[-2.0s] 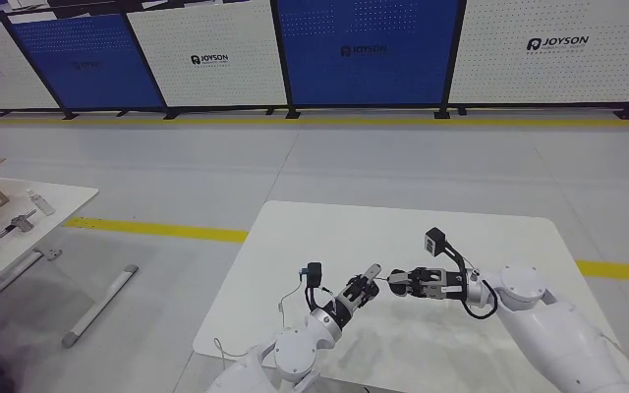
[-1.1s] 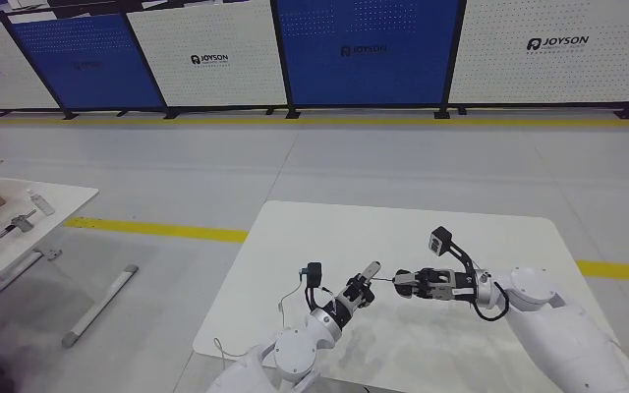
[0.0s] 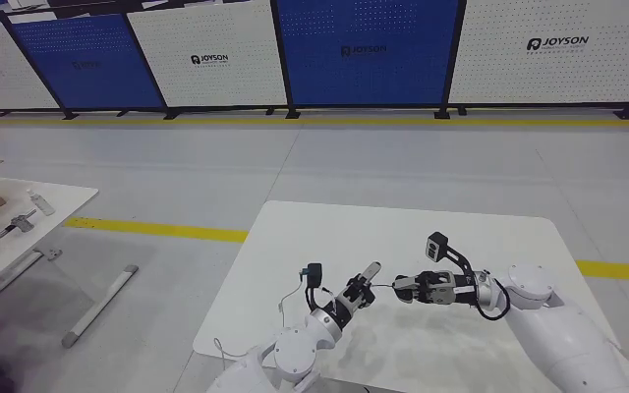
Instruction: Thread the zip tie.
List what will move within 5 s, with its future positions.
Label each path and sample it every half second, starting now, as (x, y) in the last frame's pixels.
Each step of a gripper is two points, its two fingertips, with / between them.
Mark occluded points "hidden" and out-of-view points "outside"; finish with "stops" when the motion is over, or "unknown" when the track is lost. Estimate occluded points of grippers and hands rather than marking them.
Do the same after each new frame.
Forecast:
left gripper: (378, 263)/(371, 297) (377, 263)/(373, 297) (378, 271)/(377, 294) (380, 281)/(380, 289) (381, 281)/(380, 290) (381, 279)/(380, 291) (380, 280)/(380, 288) (375, 277)/(376, 285) (380, 282)/(380, 289) stops
right gripper: (393, 284)/(396, 289) (393, 284)/(396, 289) (393, 284)/(396, 289) (393, 284)/(396, 289) (393, 284)/(396, 289) (393, 284)/(396, 289) (394, 280)/(397, 291) (408, 267)/(412, 300) (400, 275)/(412, 300) (397, 277)/(407, 299) (396, 281)/(402, 295)

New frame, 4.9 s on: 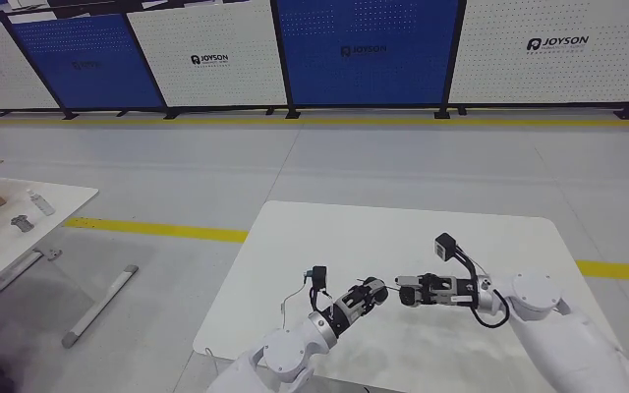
black zip tie: (378, 285) (378, 285) (378, 285) (378, 285) (378, 286) (377, 284) (377, 282) (374, 280) (371, 278) (357, 260) (343, 242)
left gripper: (382, 282)/(382, 289) (382, 282)/(382, 289) (382, 282)/(382, 289) (382, 277)/(381, 295) (381, 270)/(378, 305) (381, 273)/(379, 299) (381, 278)/(381, 289) (377, 277)/(378, 285) (372, 275)/(374, 283) (359, 257)/(360, 266) (345, 239)/(346, 249)
right gripper: (396, 280)/(402, 296) (396, 283)/(401, 294) (396, 286)/(400, 292) (395, 287)/(398, 291) (393, 286)/(396, 291) (395, 285)/(398, 290) (397, 284)/(400, 289) (404, 279)/(407, 291) (414, 272)/(415, 295) stops

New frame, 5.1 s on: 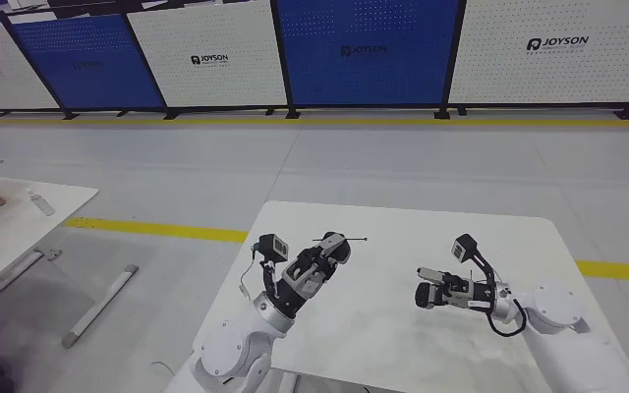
black zip tie: (340, 239) (338, 236) (331, 229) (344, 251) (355, 270) (354, 275) (350, 272) (341, 252) (333, 245) (337, 246) (348, 268)
left gripper: (342, 236)/(343, 246) (339, 233)/(340, 243) (332, 225)/(334, 235) (346, 248)/(347, 256) (358, 268)/(358, 274) (357, 273)/(357, 279) (353, 269)/(353, 276) (344, 249)/(345, 256) (335, 241)/(337, 250) (340, 243)/(341, 252) (351, 266)/(351, 273)

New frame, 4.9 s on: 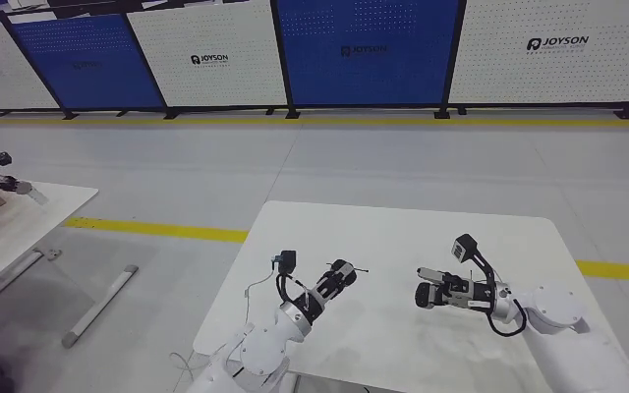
right gripper: (418, 270)/(418, 296) (418, 270)/(418, 296) (418, 270)/(418, 296) (426, 265)/(432, 290) (445, 250)/(468, 274) (447, 245)/(481, 269) (445, 256)/(486, 273) (441, 264)/(485, 280) (446, 273)/(495, 290) (444, 272)/(494, 289) (449, 277)/(491, 293)

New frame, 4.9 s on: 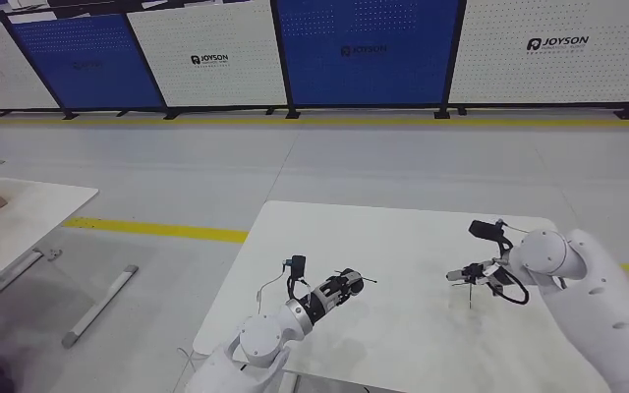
black zip tie: (471, 289) (471, 289) (471, 289) (471, 289) (471, 289) (470, 288) (469, 284) (470, 278) (472, 275) (471, 273) (459, 265)
right gripper: (447, 276)/(494, 293) (454, 281)/(480, 293) (458, 284)/(478, 294) (461, 286)/(476, 295) (465, 289)/(475, 296) (466, 289)/(473, 294) (467, 285)/(472, 290) (468, 279)/(472, 283) (469, 276)/(474, 280) (469, 272)/(473, 276) (456, 264)/(460, 269)

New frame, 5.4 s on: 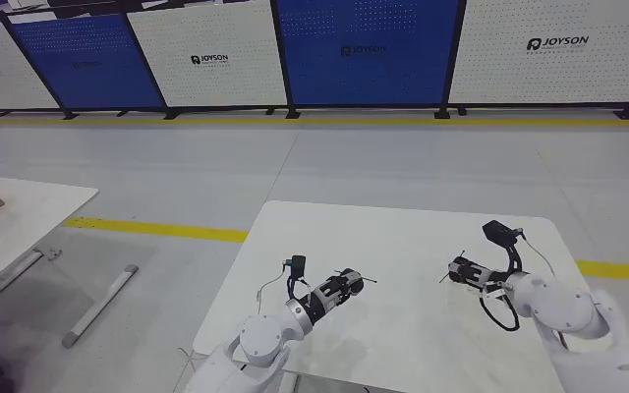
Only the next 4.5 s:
black zip tie: (452, 266) (442, 270) (431, 273) (423, 276) stops
left gripper: (358, 274)/(359, 281) (361, 276)/(362, 282) (365, 277)/(364, 283) stops
right gripper: (449, 265)/(453, 270) (439, 268)/(443, 273) (429, 272)/(433, 277) (421, 274)/(425, 279) (418, 275)/(422, 280) stops

